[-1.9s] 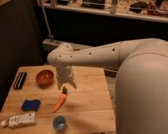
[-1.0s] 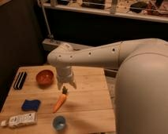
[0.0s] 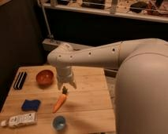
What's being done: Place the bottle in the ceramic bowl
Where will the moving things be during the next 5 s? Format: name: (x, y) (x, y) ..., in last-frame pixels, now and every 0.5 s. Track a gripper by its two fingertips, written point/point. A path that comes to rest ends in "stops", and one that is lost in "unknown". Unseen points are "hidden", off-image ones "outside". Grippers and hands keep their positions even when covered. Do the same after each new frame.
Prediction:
robot's right gripper: (59, 88)/(75, 86) (59, 88)/(75, 86) (56, 93)/(71, 86) (51, 104)/(62, 90) (45, 120)/(50, 101) outside/(31, 124) outside outside outside outside outside

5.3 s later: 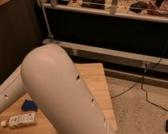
robot's right gripper: outside outside (8, 119)/(10, 101) (21, 123)/(21, 105) (25, 131)/(24, 113) outside/(22, 118) outside/(18, 118) outside/(12, 119) outside/(6, 115) (9, 128)/(11, 110) (15, 127)/(16, 110)

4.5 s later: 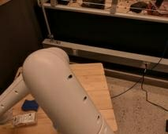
plastic bottle with white label: (20, 120) (20, 120) (20, 119) (14, 118) (5, 115) (2, 107) (1, 99) (0, 90) (1, 76) (5, 66) (11, 62)
robot's right gripper: (9, 128)/(11, 110) (15, 127)/(16, 110) (17, 121)/(17, 117) (7, 119)/(7, 117) outside outside outside outside outside (2, 62)/(3, 61) (11, 59)/(11, 58)

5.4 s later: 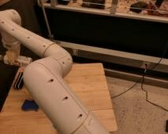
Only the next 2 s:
plastic bottle with white label: (16, 60) (21, 60) (27, 60) (31, 62) (36, 61)
robot's right gripper: (16, 58)/(16, 57) (22, 58)/(23, 58) (28, 59)/(29, 59) (32, 60)/(32, 59) (36, 59)/(37, 58)

